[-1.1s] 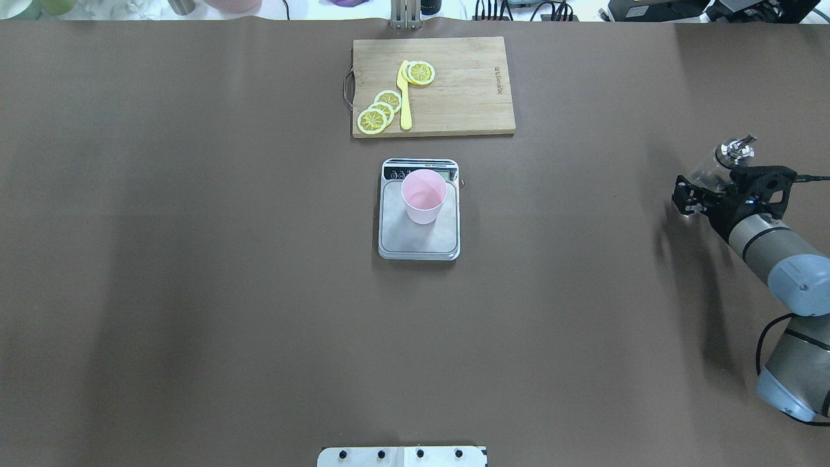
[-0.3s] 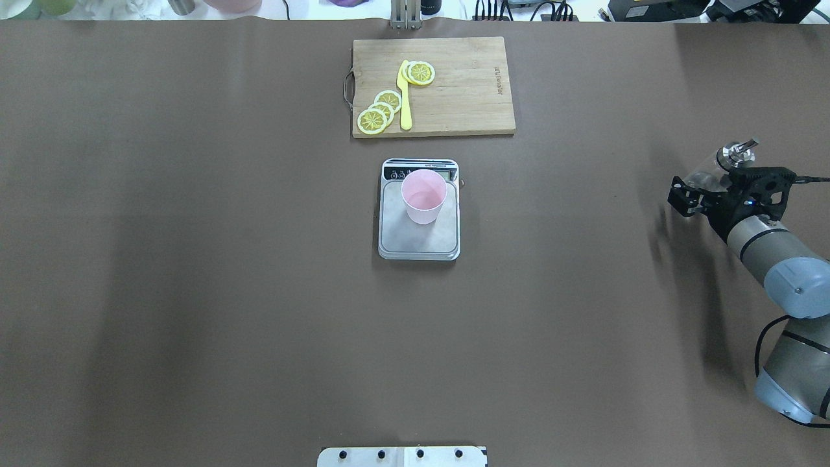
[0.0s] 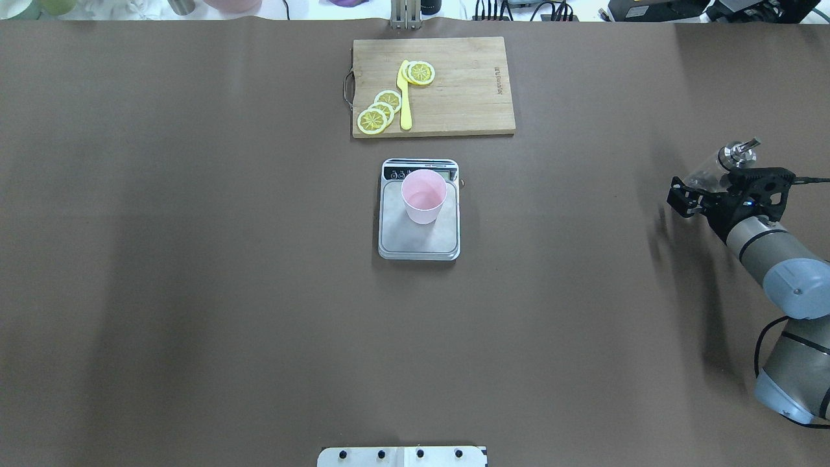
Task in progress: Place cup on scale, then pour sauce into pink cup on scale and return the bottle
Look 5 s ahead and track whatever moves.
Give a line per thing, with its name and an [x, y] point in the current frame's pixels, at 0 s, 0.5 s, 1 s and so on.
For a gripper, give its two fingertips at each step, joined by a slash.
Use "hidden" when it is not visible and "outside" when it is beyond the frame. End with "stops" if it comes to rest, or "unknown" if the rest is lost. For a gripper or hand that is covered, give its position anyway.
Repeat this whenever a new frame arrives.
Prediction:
robot's right gripper: [674, 179]/[721, 177] [673, 184]/[719, 182] [686, 209]/[733, 207] [717, 230]/[767, 227] [751, 226]/[802, 219] [813, 179]/outside outside outside outside outside outside

